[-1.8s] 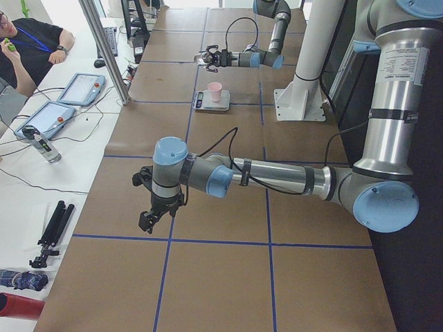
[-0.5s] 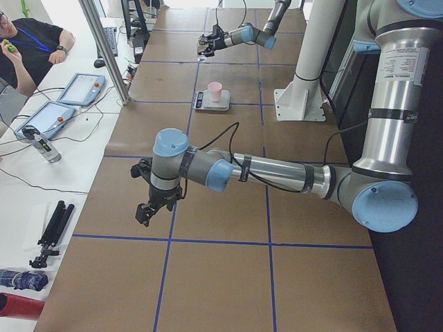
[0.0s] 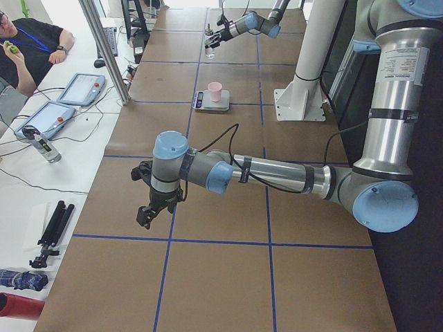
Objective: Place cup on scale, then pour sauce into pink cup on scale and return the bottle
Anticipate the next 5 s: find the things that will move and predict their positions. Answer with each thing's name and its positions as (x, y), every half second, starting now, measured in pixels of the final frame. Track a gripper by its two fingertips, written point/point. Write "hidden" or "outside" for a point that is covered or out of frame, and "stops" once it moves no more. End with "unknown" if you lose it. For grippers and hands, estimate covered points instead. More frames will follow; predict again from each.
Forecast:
clear glass sauce bottle: (209, 44) (212, 47) (212, 48) (212, 49) stops
robot's right gripper: (206, 48)/(208, 42) (209, 51)/(211, 46) (209, 53)/(211, 47) (209, 53)/(211, 48) (210, 54)/(212, 48) (210, 54)/(212, 48) (210, 55)/(213, 47) (210, 54)/(213, 46) (213, 55)/(216, 47) (220, 55)/(223, 46) (233, 51)/(235, 41)

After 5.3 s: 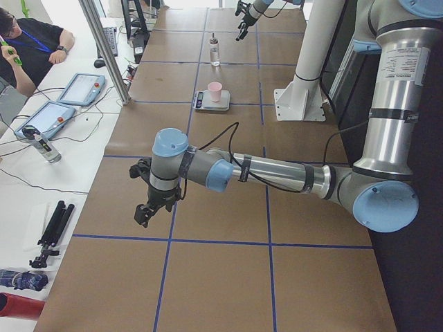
robot's left gripper: (145, 225)/(167, 211) (145, 225)/(167, 211) (145, 225)/(168, 211) (149, 230)/(171, 216) (162, 243)/(181, 225) (174, 258)/(191, 238) (179, 258)/(194, 236) (179, 258)/(194, 236) (180, 258)/(195, 237) (185, 253)/(193, 229) (184, 247)/(192, 223)
robot's right gripper: (237, 41)/(239, 30) (229, 26)/(229, 14) (218, 14)/(216, 2) (216, 6)/outside (216, 3)/outside (216, 8)/(213, 1) (216, 12)/(214, 6) (214, 12)/(213, 5) (217, 9)/(216, 3) stops

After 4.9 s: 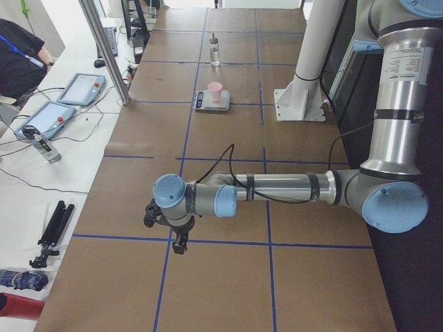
robot's left gripper: (185, 248)/(192, 224) (181, 243)/(189, 219) (178, 243)/(187, 218) stops

